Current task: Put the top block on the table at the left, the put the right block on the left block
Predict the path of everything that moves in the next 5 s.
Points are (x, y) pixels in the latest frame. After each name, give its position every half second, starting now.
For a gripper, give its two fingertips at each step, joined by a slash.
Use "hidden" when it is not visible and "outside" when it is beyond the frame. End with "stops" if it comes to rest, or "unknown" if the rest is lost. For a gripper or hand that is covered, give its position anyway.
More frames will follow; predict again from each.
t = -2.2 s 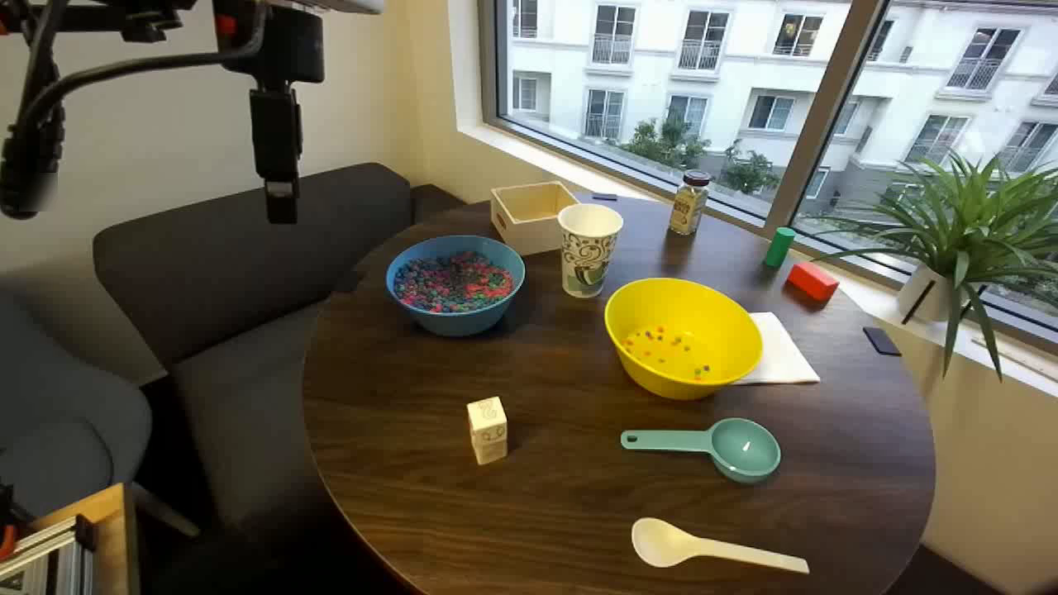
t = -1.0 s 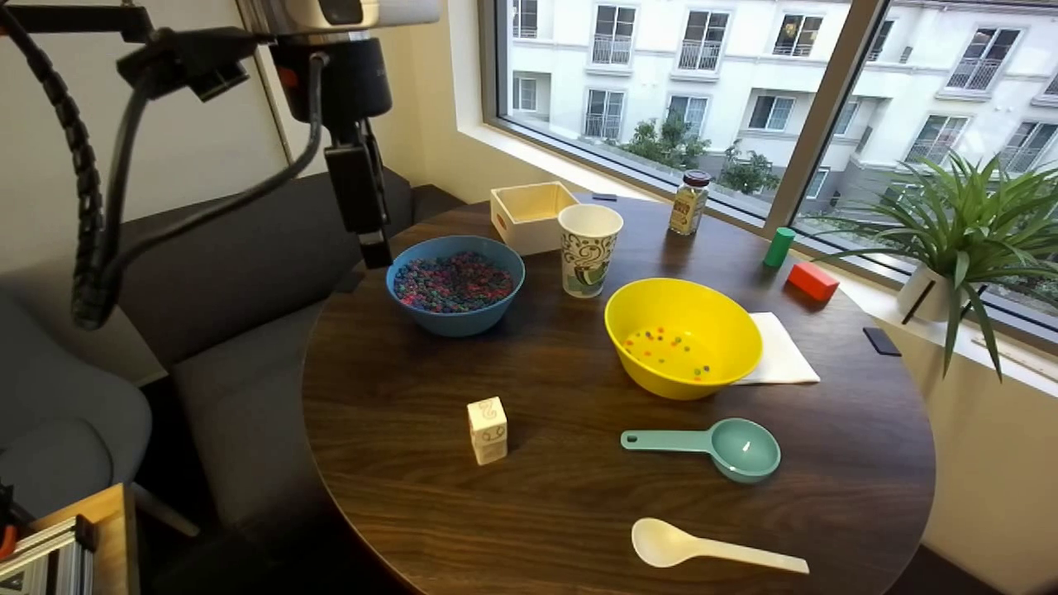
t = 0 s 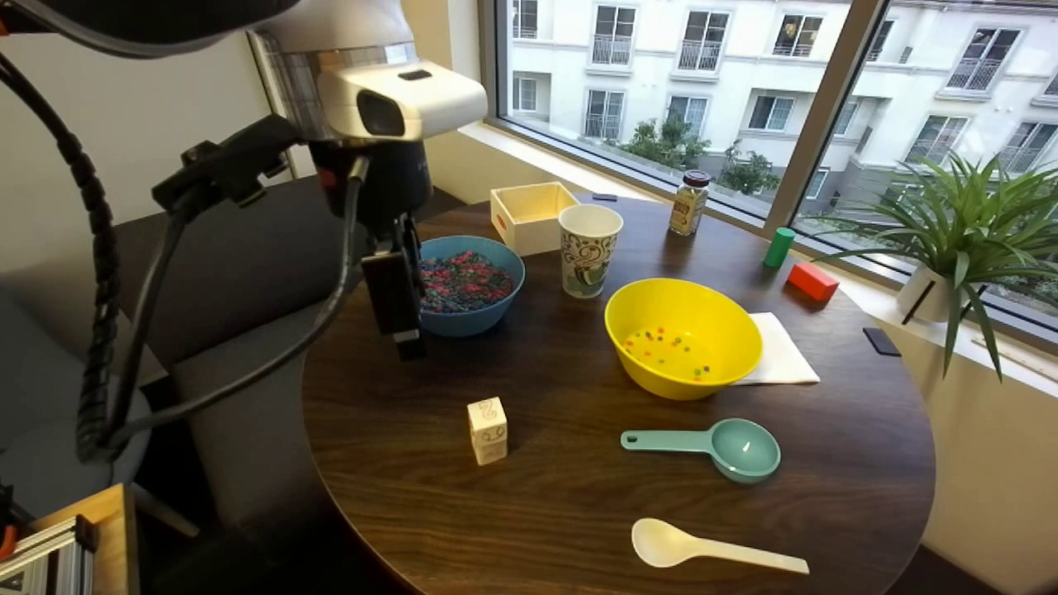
pale wooden letter block: (486, 418) (486, 418) (486, 418) (486, 418) (486, 418) (486, 418) (486, 418) (481, 405) (460, 382) (439, 391) (432, 405)
gripper: (419, 356)/(417, 302) (450, 419)/(442, 350) (472, 450)/(457, 374) (476, 454)/(458, 378) (484, 456)/(464, 380) (492, 459)/(471, 384) (488, 447)/(477, 410) (485, 433)/(478, 406) (455, 379)/(445, 356) (435, 408)/(426, 385) (432, 417)/(424, 394)

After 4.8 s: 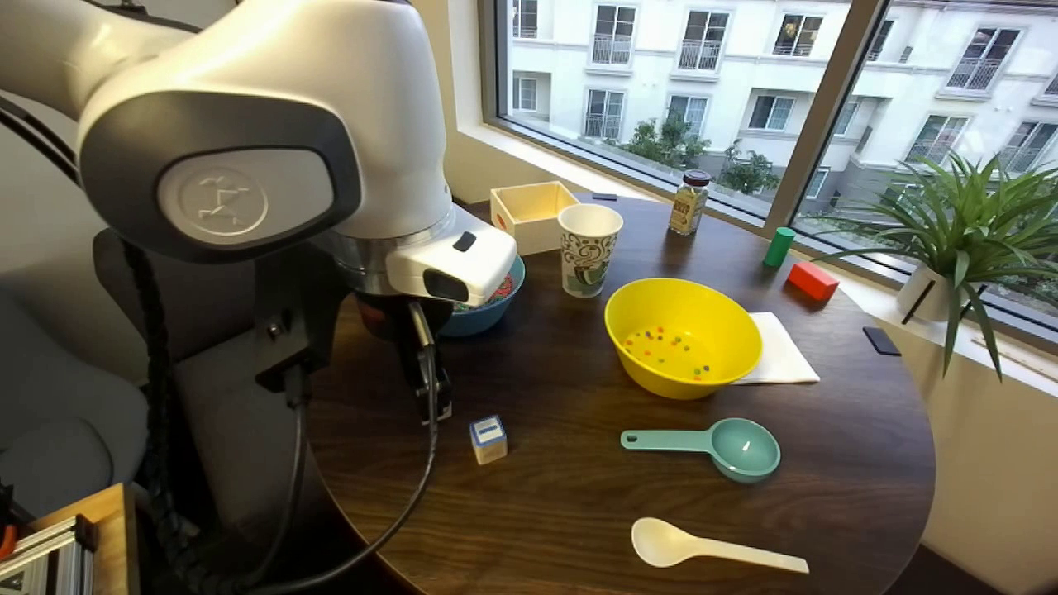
wooden block with blue face: (488, 440) (488, 440) (488, 440) (488, 440) (488, 440) (488, 440) (488, 440) (488, 439) (474, 420) (448, 389) (433, 380)
gripper: (433, 416)/(424, 393) (433, 421)/(423, 392) (449, 425)/(424, 363) (485, 441)/(454, 371) (503, 453)/(471, 384) (510, 463)/(478, 394) (506, 470)/(476, 404) (496, 455)/(484, 427) (493, 425)/(481, 403) (460, 389)/(448, 368) (442, 399)/(432, 378)

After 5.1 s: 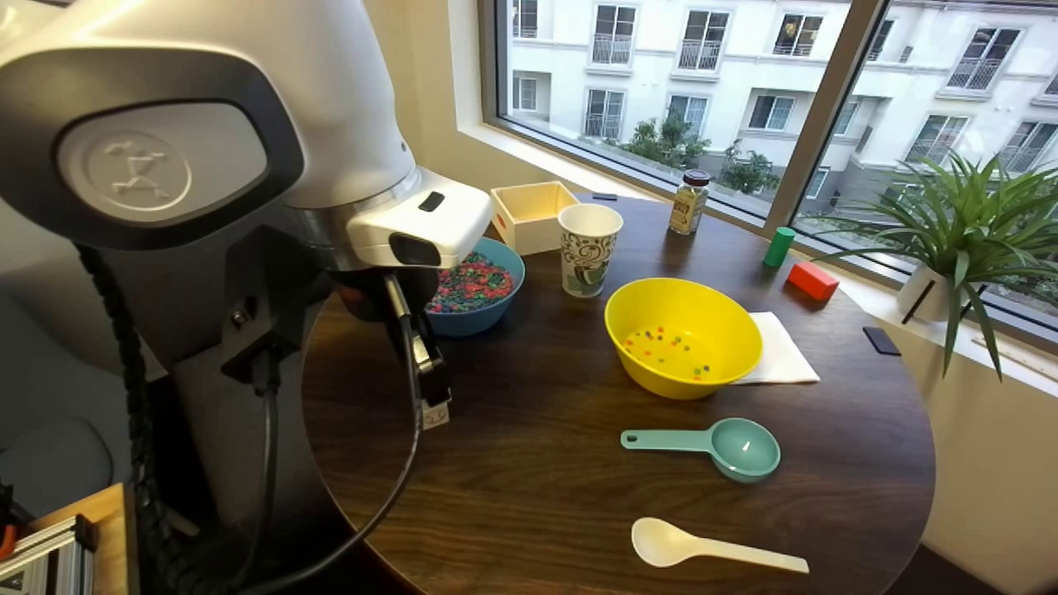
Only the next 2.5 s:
gripper: (440, 400)/(430, 379) (434, 402)/(425, 381) (434, 402)/(425, 381) (434, 403)/(425, 381) (436, 411)/(420, 372) (437, 404)/(413, 343)

